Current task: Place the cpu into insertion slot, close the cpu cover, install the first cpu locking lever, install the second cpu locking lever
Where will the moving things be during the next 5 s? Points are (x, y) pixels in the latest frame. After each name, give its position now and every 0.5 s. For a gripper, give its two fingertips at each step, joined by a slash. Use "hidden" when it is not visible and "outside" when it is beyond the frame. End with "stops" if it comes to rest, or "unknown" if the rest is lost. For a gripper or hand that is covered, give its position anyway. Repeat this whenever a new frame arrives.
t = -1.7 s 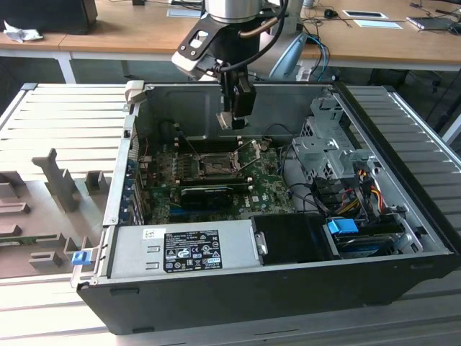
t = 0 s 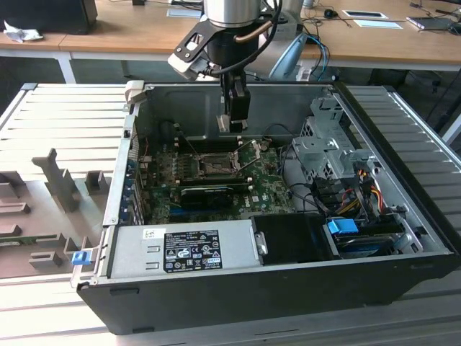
square silver CPU: (232, 123) (232, 124) (232, 125) (232, 127) (230, 130) (229, 134) (228, 137) (226, 141) (225, 145) (223, 150) (221, 153)
gripper: (236, 138)/(232, 122) (236, 139)/(232, 123) (236, 140)/(232, 124) (236, 141)/(232, 125) (235, 143)/(231, 127) (233, 147)/(230, 131) (232, 152)/(229, 136) (231, 155)/(228, 139) (228, 161)/(225, 145) (227, 165)/(224, 149) (225, 169)/(222, 153)

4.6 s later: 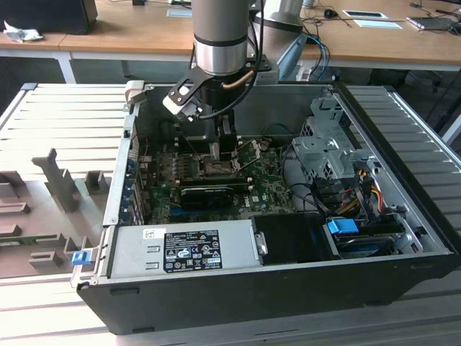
square silver CPU: (223, 151) (221, 154) (220, 157) (218, 160) (218, 161) stops
gripper: (227, 167)/(224, 151) (225, 168)/(222, 153) (222, 170)/(219, 155) (221, 174)/(219, 159) (221, 175)/(218, 160) (220, 177)/(218, 162) stops

